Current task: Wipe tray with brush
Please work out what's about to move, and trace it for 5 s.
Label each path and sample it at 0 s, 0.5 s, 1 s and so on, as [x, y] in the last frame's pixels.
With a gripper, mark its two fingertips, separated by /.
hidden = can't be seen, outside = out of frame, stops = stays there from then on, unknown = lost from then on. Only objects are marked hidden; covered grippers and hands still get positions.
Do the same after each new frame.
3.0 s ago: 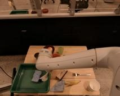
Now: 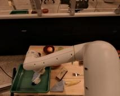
white dish brush: [39, 76] [38, 78] [38, 81] [39, 80] [40, 78] [37, 75] [34, 79] [38, 78] [40, 77] [37, 76] [33, 78]
blue-grey sponge: [37, 76] [37, 76] [37, 76] [37, 76] [36, 75] [35, 73] stops
robot's right gripper: [41, 74]/[40, 73] [40, 75]/[39, 75] [39, 78]/[39, 78] [41, 79]/[40, 78] [41, 77]/[41, 76] [39, 73]/[39, 73] [35, 77]/[35, 76] [38, 80]/[38, 79] [42, 76]/[42, 75] [38, 73]/[37, 73] [34, 77]/[33, 77]

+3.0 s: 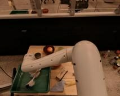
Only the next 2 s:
white dish brush: [34, 79] [38, 78] [40, 77] [37, 76] [33, 78]
robot's right gripper: [35, 77]/[35, 76] [38, 80]/[38, 79] [42, 76]/[42, 75] [38, 73]/[37, 73] [34, 77]/[33, 77]

